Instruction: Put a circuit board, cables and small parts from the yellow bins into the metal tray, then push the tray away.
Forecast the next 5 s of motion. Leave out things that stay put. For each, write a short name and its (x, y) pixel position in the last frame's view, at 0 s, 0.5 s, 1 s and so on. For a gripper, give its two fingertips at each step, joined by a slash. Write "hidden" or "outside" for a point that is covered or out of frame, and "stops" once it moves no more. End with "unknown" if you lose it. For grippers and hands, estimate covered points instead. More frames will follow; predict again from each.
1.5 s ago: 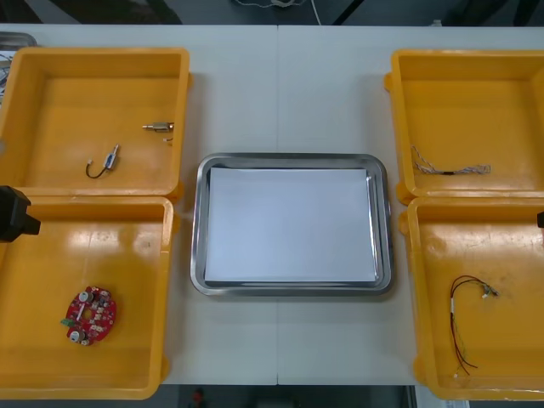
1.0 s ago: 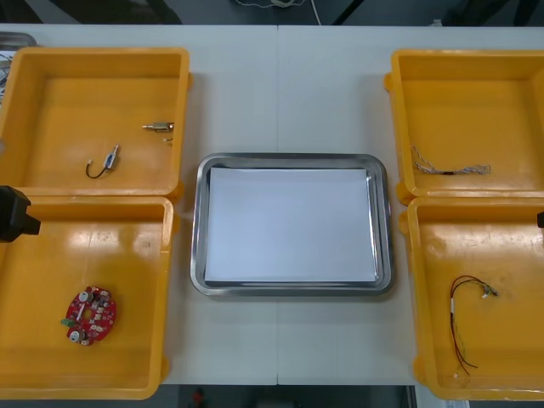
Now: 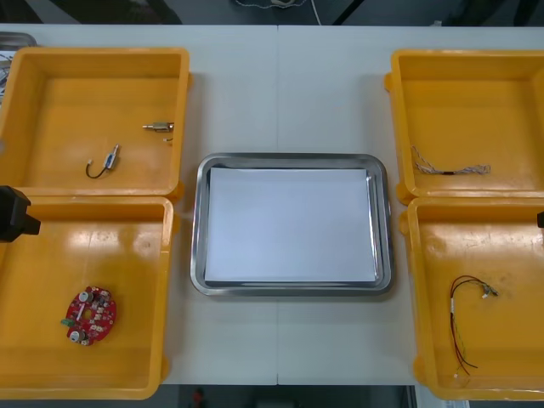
robot's left gripper: (35, 229)/(1, 231) (35, 229)/(1, 231) (35, 229)/(1, 231) (35, 229)/(1, 231) (36, 230)/(2, 232) (37, 241)/(3, 242) (44, 242)/(12, 246) (56, 256)/(29, 255) (77, 276)/(51, 276) (89, 291)/(65, 290) (95, 296)/(71, 295)
robot's right gripper: (539, 222)/outside (539, 222)/outside (539, 222)/outside (539, 222)/outside (539, 222)/outside (542, 219)/outside (533, 238)/outside (502, 265)/(537, 268) (492, 303)/(527, 305) (472, 291)/(504, 294) (457, 299)/(488, 302)

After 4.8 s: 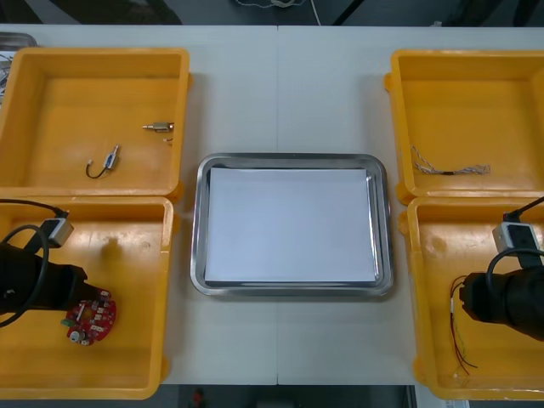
red circuit board: (90, 315) (90, 315) (91, 315) (88, 314) (75, 310) (65, 301) (67, 277) (110, 258) (181, 251) (230, 252) (236, 254)
red and black cable: (467, 320) (467, 320) (467, 320) (467, 320) (467, 320) (473, 320) (502, 321) (529, 299) hidden (541, 229) (521, 232)
robot's left gripper: (95, 294)/(71, 294) (93, 300)/(69, 300) (98, 299)/(76, 299) (92, 299)/(85, 299) (85, 300)/(78, 300) (60, 283)/(53, 283) (57, 259)/(49, 257) (116, 240)/(109, 236) (195, 236)/(187, 232) (237, 233)/(230, 230) (244, 238)/(237, 235)
robot's right gripper: (463, 295)/(494, 297) (452, 300)/(481, 303) (442, 310)/(470, 313) (438, 314)/(466, 316) (438, 314)/(466, 316) (453, 316)/(453, 316) (495, 315)/(495, 315) (527, 282)/(527, 283) outside outside (516, 229)/(517, 229)

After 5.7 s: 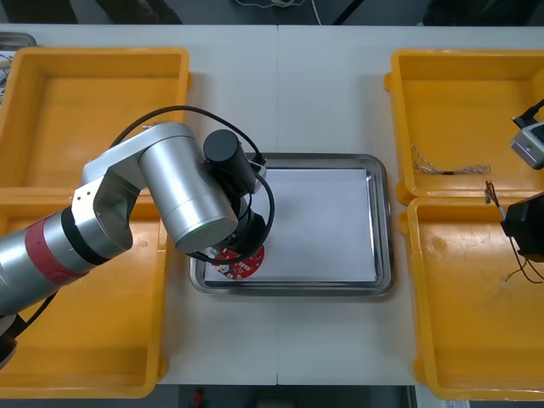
red and black cable: (512, 231) (513, 233) (512, 234) (466, 225) (419, 216) (382, 209) hidden hidden hidden hidden (326, 236)
robot's left gripper: (245, 238)/(237, 234) (254, 241)/(229, 230) (242, 231)/(216, 222) (220, 191)/(190, 185) (174, 160)/(144, 158) (139, 144)/(111, 139) (125, 143)/(101, 135) (117, 146)/(92, 140) (118, 152)/(94, 147) (125, 156)/(102, 151) (126, 167)/(103, 163)
robot's right gripper: (504, 228)/(505, 228) (506, 228)/(506, 228) (504, 229)/(505, 229) (492, 222)/(493, 222) (427, 212)/(427, 211) (358, 210)/(358, 210) (344, 236)/(345, 235) (332, 239)/(332, 238) (323, 248)/(323, 248) (320, 255)/(320, 255) (320, 261)/(320, 247)

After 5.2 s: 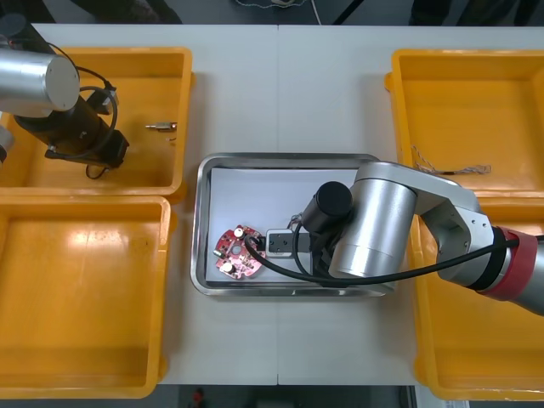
small metal solenoid with black lead: (106, 162) (105, 155) (104, 148) (103, 136) (159, 137) (212, 172) (222, 187) (222, 193) (222, 199) stops
robot's left gripper: (120, 166)/(109, 164) (119, 164)/(111, 163) (117, 152)/(109, 150) (116, 140)/(107, 137) (172, 130)/(162, 129) (226, 173)/(216, 172) (238, 191)/(229, 191) (236, 193)/(227, 193) (243, 196)/(218, 196) (247, 194)/(221, 194) (245, 191)/(216, 189)
robot's right gripper: (320, 267)/(320, 240) (323, 262)/(323, 234) (356, 236)/(360, 206) (358, 202)/(368, 169) (420, 158)/(441, 131) (472, 138)/(499, 120) (482, 148)/(509, 135) (498, 139)/(528, 129) (472, 134)/(503, 132) (475, 130)/(504, 144) (463, 135)/(484, 156)

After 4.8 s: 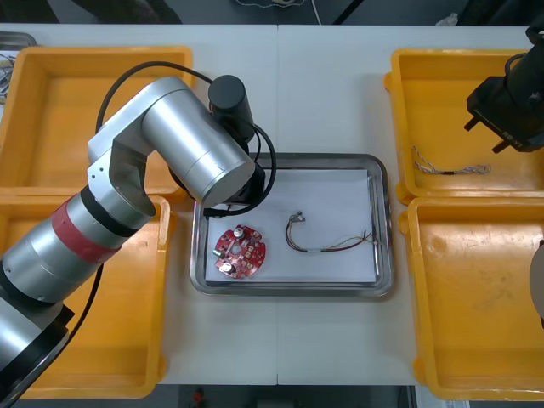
white twisted cable: (449, 167) (449, 167) (449, 167) (449, 167) (449, 167) (449, 167) (445, 165) (450, 156) (444, 133) (421, 108) (404, 96)
robot's left gripper: (249, 194)/(222, 192) (232, 181)/(202, 180) (183, 150)/(152, 147) (139, 145)/(112, 137) (115, 135)/(100, 118) (121, 133)/(113, 114) (129, 118)/(118, 102) (133, 113)/(121, 93) (151, 122)/(140, 104) (160, 125)/(149, 106) (172, 129)/(160, 110)
robot's right gripper: (469, 132)/(492, 151) (457, 128)/(473, 150) (444, 141)/(458, 163) (428, 148)/(440, 169) (426, 157)/(439, 178) (427, 162)/(436, 177) (430, 169)/(430, 169) (444, 161)/(445, 161) (446, 139)/(447, 140) (425, 110)/(425, 110) (410, 94)/(410, 94)

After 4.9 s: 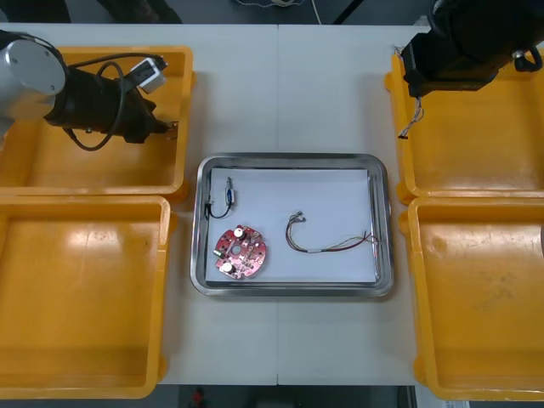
small metal solenoid with black lead: (167, 127) (166, 127) (163, 127) (147, 126) (131, 125) (128, 112) (130, 102) (135, 102) (147, 104) (178, 119) (230, 154)
white twisted cable: (410, 94) (382, 106) (357, 123) (342, 157) (327, 191) stops
robot's left gripper: (169, 130)/(158, 111) (177, 137)/(166, 119) (173, 130)/(170, 125) (164, 133)/(161, 128) (136, 130)/(133, 124) (127, 117)/(122, 113) (127, 105)/(122, 100) (138, 109)/(131, 105) (141, 111)/(133, 108) (175, 118)/(167, 114) (232, 153)/(224, 150)
robot's right gripper: (412, 96)/(413, 96) (380, 100)/(381, 100) (366, 122)/(366, 121) (341, 154)/(341, 153) (326, 188)/(326, 187) (332, 200)/(332, 188) (337, 210)/(336, 184) (347, 208)/(345, 181) (379, 167)/(388, 137) (408, 130)/(434, 107) (473, 140)/(504, 125)

